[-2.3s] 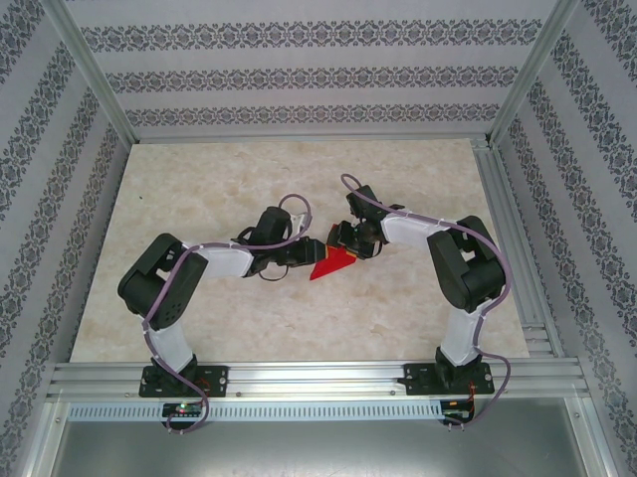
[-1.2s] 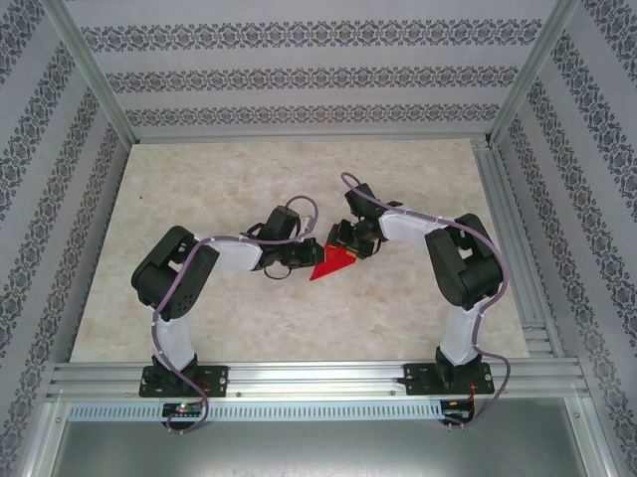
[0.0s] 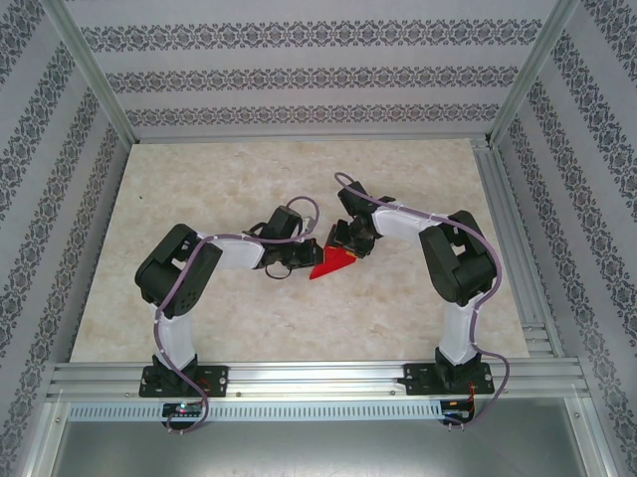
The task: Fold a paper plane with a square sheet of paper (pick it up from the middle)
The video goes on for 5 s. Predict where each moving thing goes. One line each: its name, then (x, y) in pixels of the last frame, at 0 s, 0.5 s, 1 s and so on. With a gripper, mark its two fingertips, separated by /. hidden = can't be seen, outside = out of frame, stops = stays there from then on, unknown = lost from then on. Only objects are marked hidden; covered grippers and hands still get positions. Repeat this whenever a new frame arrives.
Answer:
robot's right gripper: (331, 251)/(346, 257) (330, 251)/(346, 258) (330, 251)/(346, 258) (330, 251)/(346, 258) (330, 252)/(346, 258) (330, 252)/(346, 258) (330, 252)/(346, 258) (329, 248)/(344, 254) (328, 244)/(334, 246) (328, 255)/(330, 256) (330, 247)/(333, 248)

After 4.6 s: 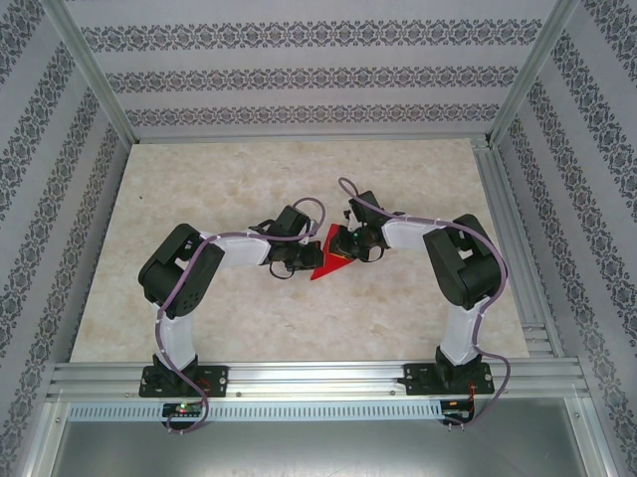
robot's right gripper: (328, 254)/(331, 255) (332, 244)/(335, 245) (336, 233)/(339, 235) (344, 224)/(347, 225) (351, 216)/(354, 218) (323, 249)/(325, 249) stops

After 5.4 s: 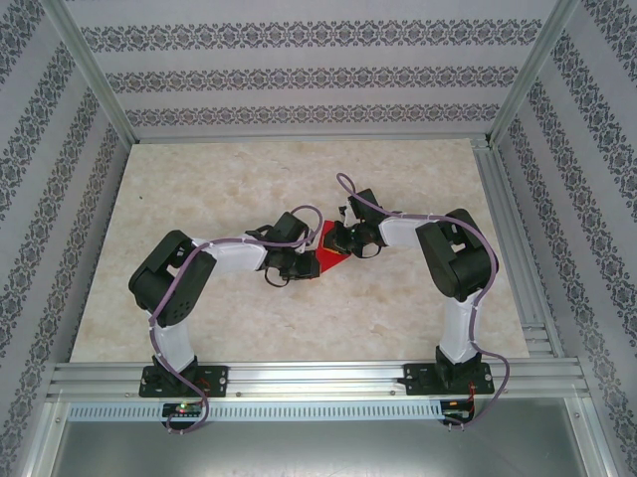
robot's left gripper: (308, 267)/(311, 267) (308, 265)/(311, 265) (313, 255)/(316, 255) (309, 260)/(310, 260) (310, 260)/(310, 260) (310, 260)/(310, 260) (310, 261)/(310, 261) (310, 261)/(310, 261) (300, 246)/(313, 245) (278, 248)/(300, 243) (274, 248)/(297, 240)
robot's right gripper: (321, 250)/(323, 251) (321, 250)/(323, 251) (321, 250)/(323, 251) (320, 249)/(323, 250) (322, 253)/(322, 253) (318, 259)/(318, 259) (329, 241)/(329, 242) (349, 212)/(351, 213) (347, 219)/(358, 226) (327, 240)/(336, 245) (322, 235)/(324, 237)

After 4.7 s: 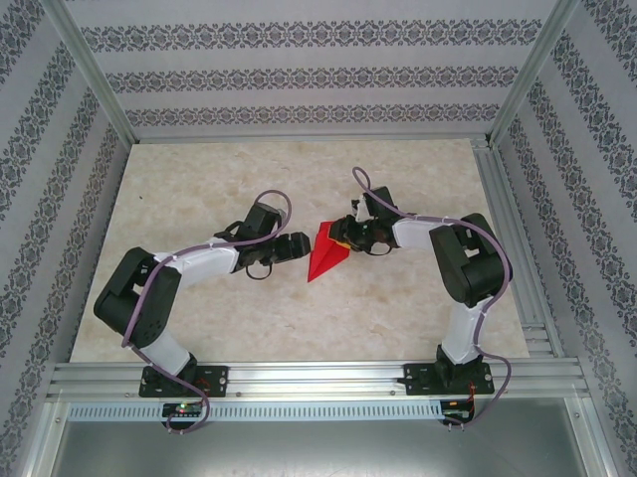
red folded paper: (329, 247) (326, 235) (319, 218) (314, 212) (309, 214) (289, 215) (278, 225) (287, 241) (290, 246) stops
robot's left gripper: (275, 246)/(299, 240) (274, 249)/(298, 239) (292, 233)/(309, 221) (300, 217)/(306, 211) (302, 215)/(302, 214) (272, 213)/(274, 212) (263, 224)/(265, 225) (282, 240)/(293, 245) (258, 228)/(286, 229) (212, 246)/(237, 234) (224, 248)/(244, 237)
robot's right gripper: (326, 239)/(334, 243) (320, 229)/(320, 229) (313, 204)/(314, 204) (314, 204)/(314, 205) (316, 202)/(318, 206) (346, 201)/(362, 209) (366, 213)/(386, 221) (372, 215)/(392, 224) (345, 227)/(364, 232) (269, 250)/(281, 249) (279, 255)/(288, 254)

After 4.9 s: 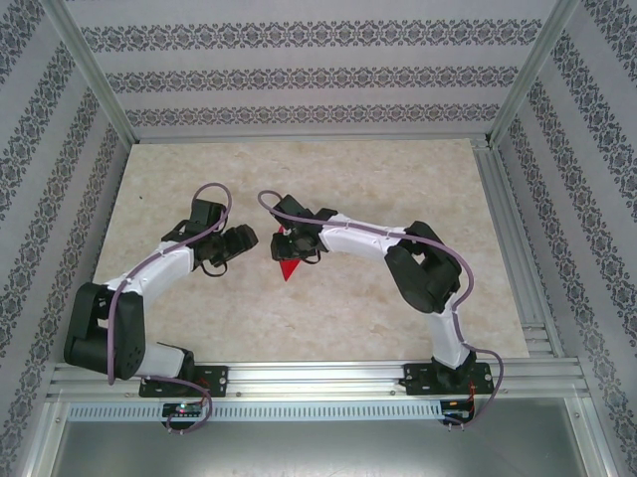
red folded paper: (290, 246) (291, 246) (296, 244) (297, 243) (303, 242) (305, 242) (304, 242) (300, 242) (296, 242) (297, 240) (300, 237)
robot's left gripper: (220, 247)/(242, 236) (239, 249)/(255, 240) (266, 252)/(279, 245) (276, 247)/(282, 243) (282, 241)/(282, 241) (292, 242)/(292, 242) (282, 242)/(283, 242) (280, 247)/(282, 245) (281, 249)/(282, 248) (282, 248)/(283, 248) (283, 247)/(286, 245)
robot's right gripper: (275, 258)/(284, 256) (289, 255)/(296, 255) (295, 258)/(300, 258) (296, 257)/(301, 257) (306, 247)/(319, 247) (315, 268)/(326, 261) (297, 278)/(305, 269) (290, 270)/(293, 265) (294, 274)/(298, 269) stops

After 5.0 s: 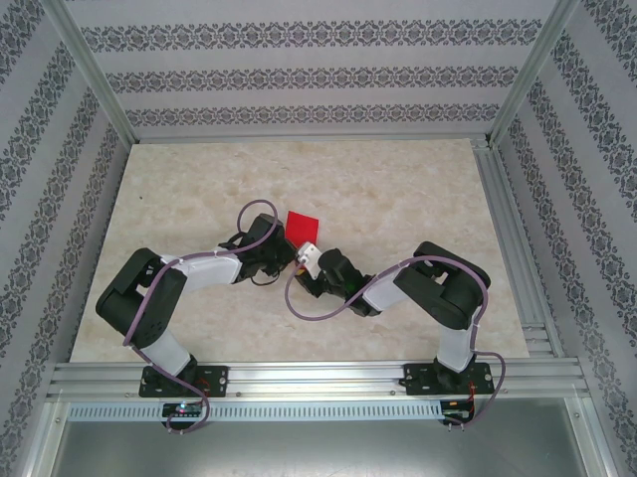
robot's left gripper: (283, 247)/(286, 245) (276, 243)/(284, 237) (286, 244)/(287, 244) (283, 237)/(283, 237) (282, 239)/(282, 239) (282, 238)/(282, 238) (281, 240)/(281, 239) (279, 240)/(284, 237) (264, 233)/(282, 220) (268, 231)/(286, 222) (290, 233)/(301, 228)
robot's right gripper: (295, 277)/(300, 270) (298, 279)/(302, 272) (303, 275)/(309, 267) (296, 272)/(307, 258) (295, 274)/(302, 264) (295, 270)/(301, 260) (292, 262)/(297, 254) (293, 259)/(293, 259) (304, 262)/(304, 261) (313, 249)/(313, 249) (318, 248)/(318, 248)

